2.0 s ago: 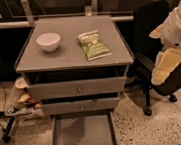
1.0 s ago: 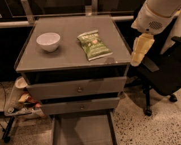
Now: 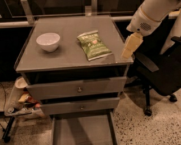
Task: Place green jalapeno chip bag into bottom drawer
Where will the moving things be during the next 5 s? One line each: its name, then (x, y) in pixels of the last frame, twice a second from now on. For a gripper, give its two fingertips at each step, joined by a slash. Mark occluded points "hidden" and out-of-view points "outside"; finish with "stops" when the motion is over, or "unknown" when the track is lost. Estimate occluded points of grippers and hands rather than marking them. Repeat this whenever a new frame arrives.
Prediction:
green jalapeno chip bag: (94, 46) (94, 46) (94, 46) (94, 46) (94, 46) (94, 46) (94, 46) (94, 45) (95, 44) (96, 43) (97, 42)
robot gripper: (124, 58)/(128, 28) (118, 50)/(127, 25) (111, 46)/(123, 23) (104, 44)/(116, 21) (94, 43)/(109, 21) (94, 44)/(108, 23) (90, 49)/(103, 29) (88, 52)/(100, 33) (89, 51)/(99, 36) (89, 51)/(98, 38) (92, 49)/(95, 44)

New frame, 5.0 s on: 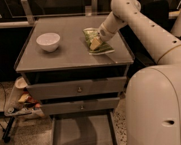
green jalapeno chip bag: (97, 42) (100, 44) (103, 48) (106, 50) (111, 57) (114, 71) (114, 78) (112, 95) (111, 111) (110, 120) (108, 121)
robot gripper: (92, 49)/(95, 44) (97, 50)/(99, 45) (100, 55)/(102, 50) (102, 57)/(104, 52) (107, 64)/(109, 58) (109, 79)/(110, 73) (109, 86)/(111, 80) (107, 103)/(108, 97) (105, 118)/(107, 112) (104, 126)/(105, 121) (103, 127)/(104, 122)

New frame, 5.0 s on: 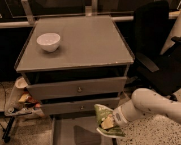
green jalapeno chip bag: (108, 121) (101, 124) (98, 127) (96, 129) (92, 129) (90, 130) (88, 131) (86, 129) (85, 128) stops
robot gripper: (103, 127)/(104, 122) (96, 128)/(97, 124) (93, 130)/(94, 126) (92, 132)/(92, 128) (88, 132)/(89, 128) (86, 132)/(87, 128) (83, 133)/(84, 129) (82, 130)/(83, 127) (81, 129)/(82, 125) (80, 128)/(81, 124) (80, 128)/(81, 124)

